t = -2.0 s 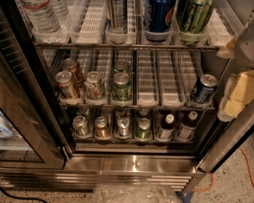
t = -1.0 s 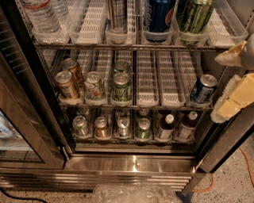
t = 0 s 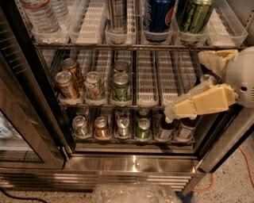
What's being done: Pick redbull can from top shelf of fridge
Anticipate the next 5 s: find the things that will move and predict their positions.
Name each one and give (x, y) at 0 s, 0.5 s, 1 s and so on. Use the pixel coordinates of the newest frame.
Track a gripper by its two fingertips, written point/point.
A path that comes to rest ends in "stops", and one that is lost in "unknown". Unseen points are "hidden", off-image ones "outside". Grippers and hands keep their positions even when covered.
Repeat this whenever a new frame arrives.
yellow two-finger robot gripper: (167, 116)/(200, 55) (137, 93)/(181, 38) (131, 87)/(177, 33) (115, 91)/(166, 40) (121, 84)/(179, 49) (138, 73)/(198, 54) (149, 71)/(209, 59) (143, 71)/(206, 53) (132, 69)/(197, 47) (121, 67)/(188, 40) (110, 65)/(178, 34)

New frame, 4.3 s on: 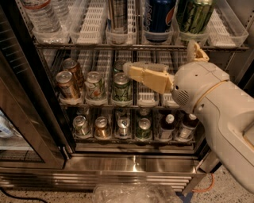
yellow two-finger robot gripper: (125, 67)/(192, 42) (113, 65)/(182, 36) (102, 64)/(172, 30) (90, 60)/(160, 26) (84, 55)/(156, 27) (87, 53)/(158, 27) (94, 50)/(164, 28) (99, 45)/(158, 27) (108, 40)/(148, 28) stops

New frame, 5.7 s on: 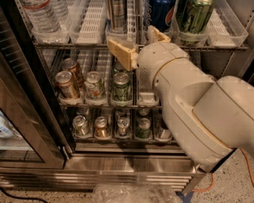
yellow two-finger robot gripper: (109, 38)/(150, 27) (108, 32)/(148, 20) (107, 25)/(146, 13) (105, 22)/(143, 9) (99, 24)/(139, 11) (94, 27)/(135, 13) (91, 27)/(130, 11) (97, 21)/(128, 10) (98, 20)/(128, 10) (91, 22)/(128, 7) (93, 20)/(128, 7)

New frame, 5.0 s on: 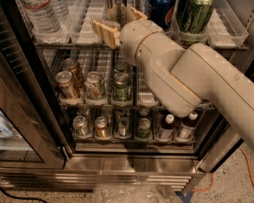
slim silver Red Bull can: (117, 18) (116, 17) (117, 17) (117, 17) (117, 17) (116, 16) (117, 13) (120, 9) (122, 9) (122, 3) (124, 7)
yellow two-finger robot gripper: (93, 20)/(128, 7) (100, 16)/(127, 8) (101, 16)/(127, 8) (102, 15)/(127, 8) (102, 15)/(127, 8) (101, 14)/(127, 6) (102, 11)/(128, 3) (104, 5)/(131, 0) (105, 6)/(135, 0) (104, 1)/(136, 0) (104, 9)/(137, 3)

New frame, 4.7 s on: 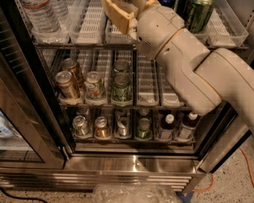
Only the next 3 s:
slim silver Red Bull can: (122, 1) (125, 9) (126, 20) (128, 31) (129, 43) (124, 70) (119, 97)
yellow two-finger robot gripper: (103, 0)/(136, 0) (104, 14)/(138, 4) (106, 27)/(139, 14) (109, 41)/(141, 27) (112, 54)/(142, 40) (106, 82)/(138, 65) (100, 110)/(134, 89)

